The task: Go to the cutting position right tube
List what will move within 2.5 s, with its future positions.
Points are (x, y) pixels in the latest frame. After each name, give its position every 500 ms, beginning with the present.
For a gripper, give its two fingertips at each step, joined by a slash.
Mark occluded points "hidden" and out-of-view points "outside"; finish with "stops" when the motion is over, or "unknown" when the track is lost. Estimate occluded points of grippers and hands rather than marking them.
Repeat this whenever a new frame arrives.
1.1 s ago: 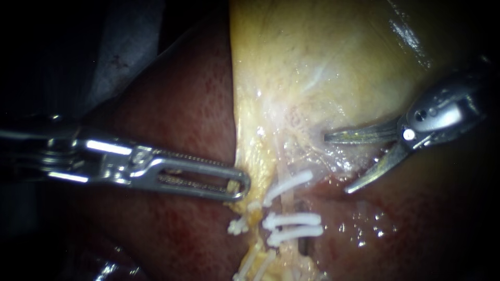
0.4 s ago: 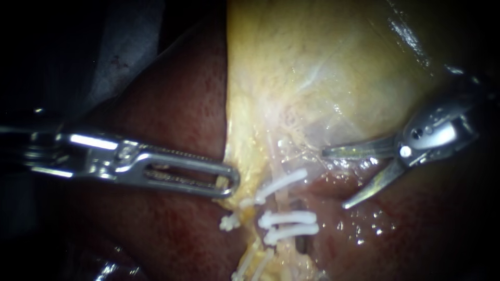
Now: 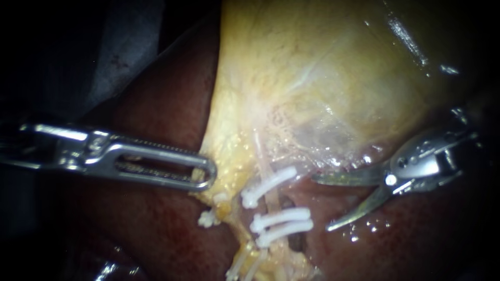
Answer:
right gripper: (312, 179)/(328, 229) (291, 187)/(304, 235) (275, 189)/(283, 235) (265, 191)/(263, 232) (258, 195)/(252, 225) (254, 206)/(250, 218)

